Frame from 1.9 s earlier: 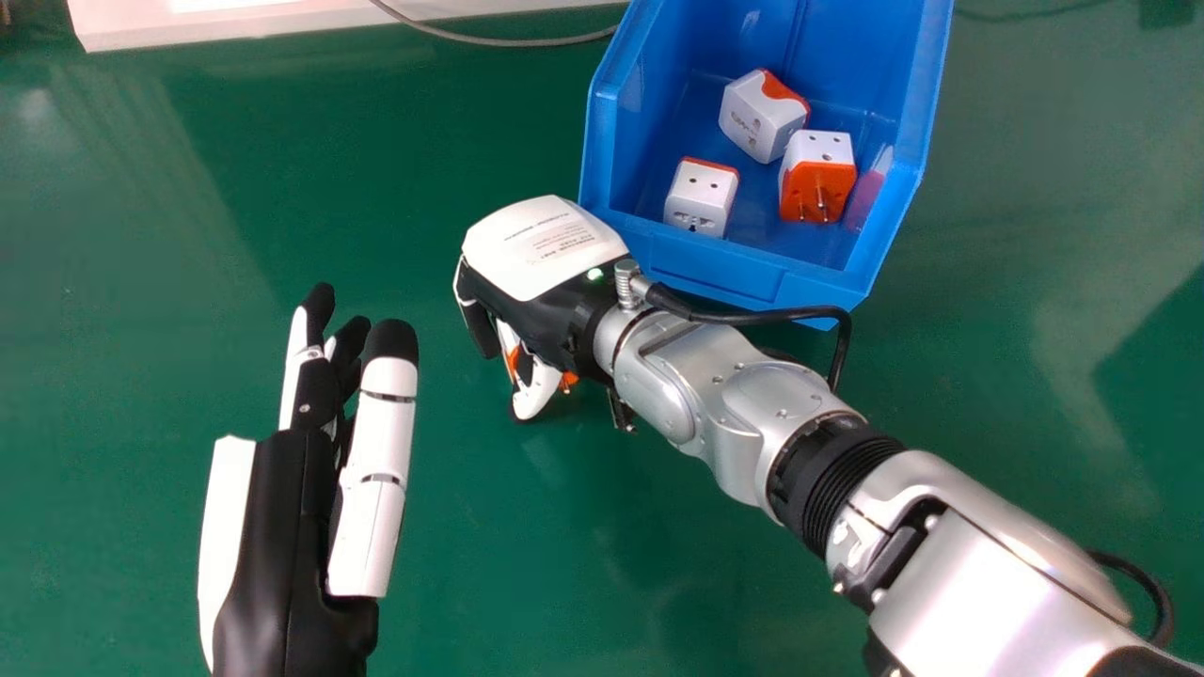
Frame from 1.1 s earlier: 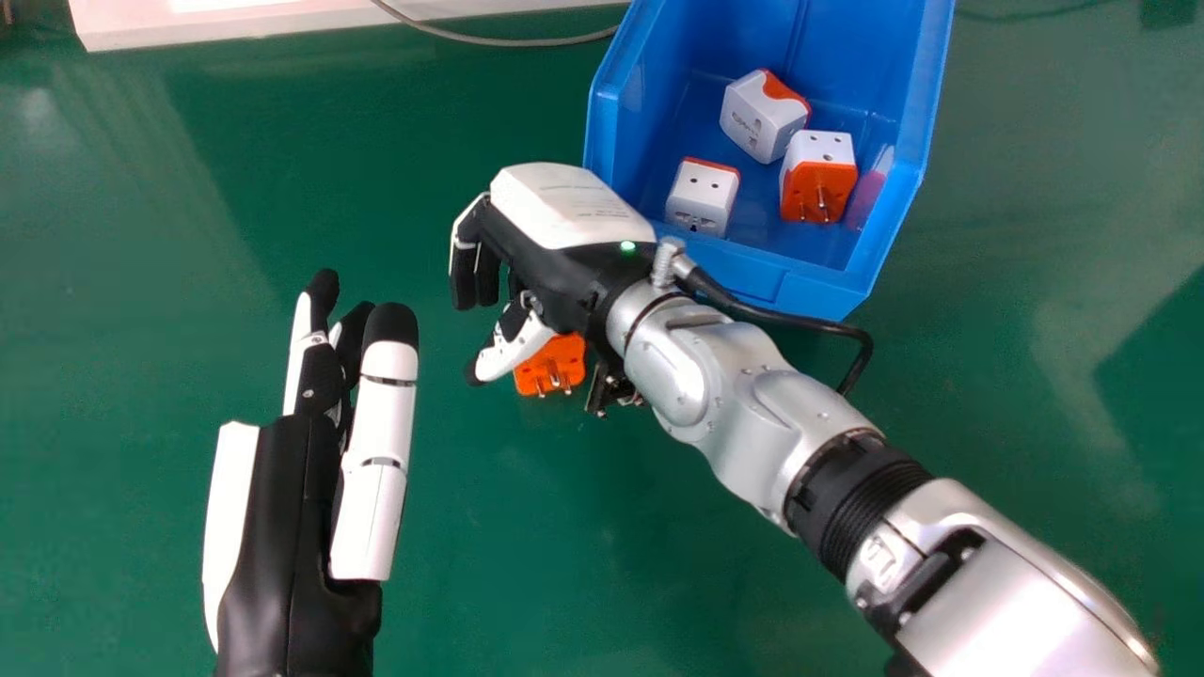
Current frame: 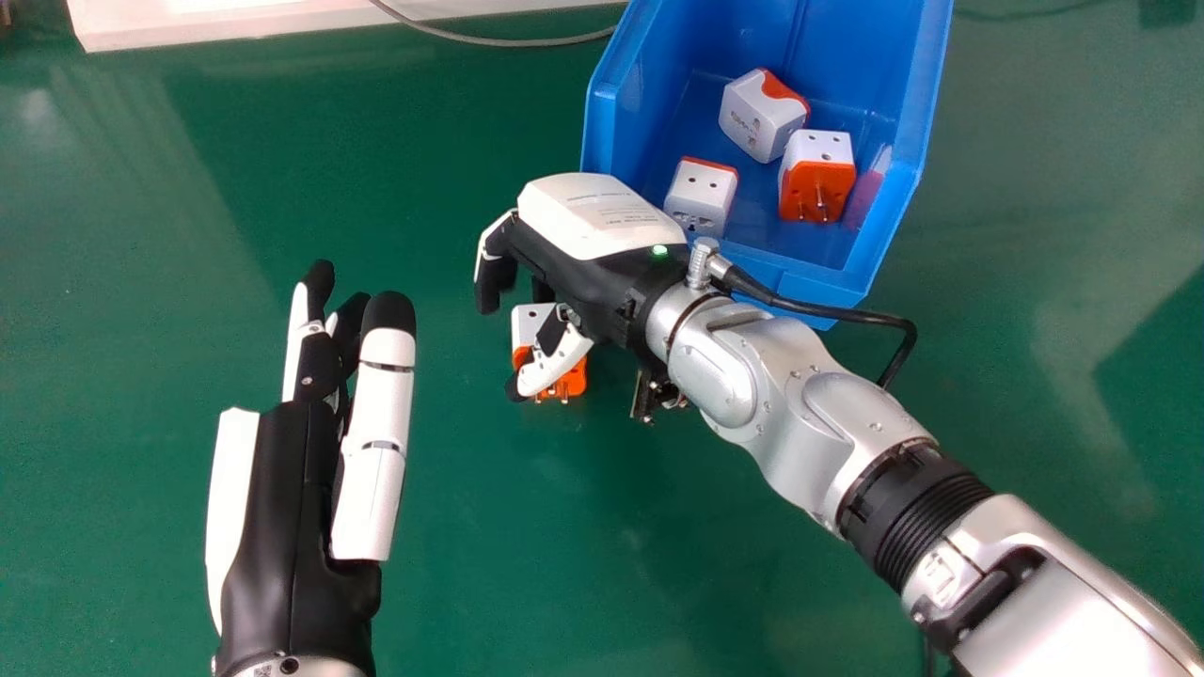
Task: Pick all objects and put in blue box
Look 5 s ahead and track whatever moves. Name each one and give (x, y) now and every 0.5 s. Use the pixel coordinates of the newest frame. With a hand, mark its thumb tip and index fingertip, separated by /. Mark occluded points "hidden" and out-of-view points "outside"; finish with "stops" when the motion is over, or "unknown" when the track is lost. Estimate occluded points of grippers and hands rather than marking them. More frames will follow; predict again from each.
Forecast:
white and orange plug adapter: (547, 352) (547, 352) (546, 351) (541, 348) (540, 352) (552, 354) (557, 354) (571, 356) (597, 345) (667, 220) (724, 97)
left robot hand: (391, 301)/(322, 269) (393, 295)/(324, 261) (397, 296)/(330, 262) (397, 297)/(331, 265) (394, 294)/(328, 264) (396, 287)/(330, 257) (400, 272)/(336, 240) (398, 268)/(334, 237) (386, 266)/(322, 239) (372, 259)/(309, 234) (372, 253)/(313, 229)
right robot hand: (515, 391)/(485, 307) (527, 418)/(446, 197) (553, 433)/(456, 239) (561, 439)/(463, 281) (558, 442)/(492, 336) (558, 431)/(512, 351) (552, 432)/(516, 348) (548, 439)/(526, 340) (558, 432)/(547, 315) (616, 315)/(614, 178) (666, 190)/(674, 49)

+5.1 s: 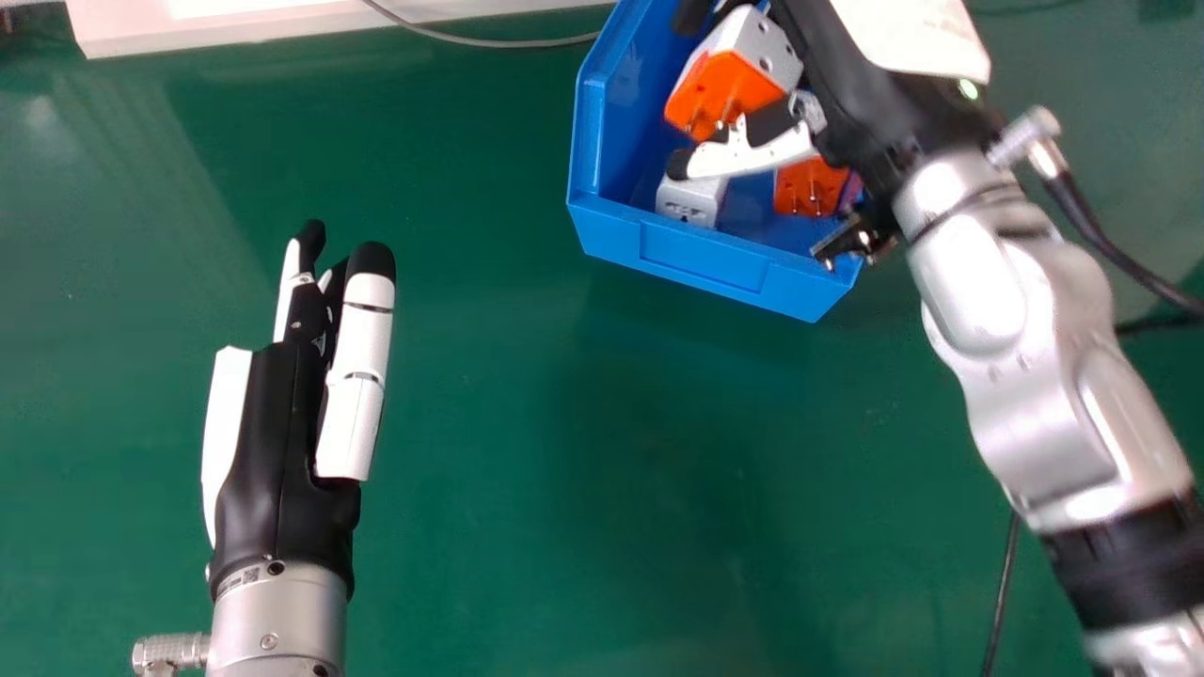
white and orange plug adapter: (734, 73) (710, 95) (705, 104) (710, 102) (725, 93) (743, 82) (760, 71) (758, 207) stops
white cube adapter with orange edge: (698, 192) (698, 192) (698, 192) (698, 192) (698, 192) (698, 192) (698, 192) (664, 177) stops
left robot hand: (373, 252)/(314, 228) (376, 243)/(317, 218) (381, 241)/(322, 219) (385, 245)/(327, 225) (384, 247)/(324, 226) (381, 248)/(320, 227) (378, 248)/(316, 228) (380, 244)/(318, 222) (379, 238)/(318, 217) (369, 236)/(310, 215) (325, 249)/(271, 229)
right robot hand: (675, 165)/(685, 24) (671, 178)/(675, 59) (671, 187)/(674, 79) (673, 184)/(681, 80) (688, 171)/(700, 69) (706, 157)/(722, 57) (724, 143)/(743, 45) (720, 139)/(752, 4) (693, 121)/(734, 2) (670, 139)/(732, 5) (663, 296)/(798, 31)

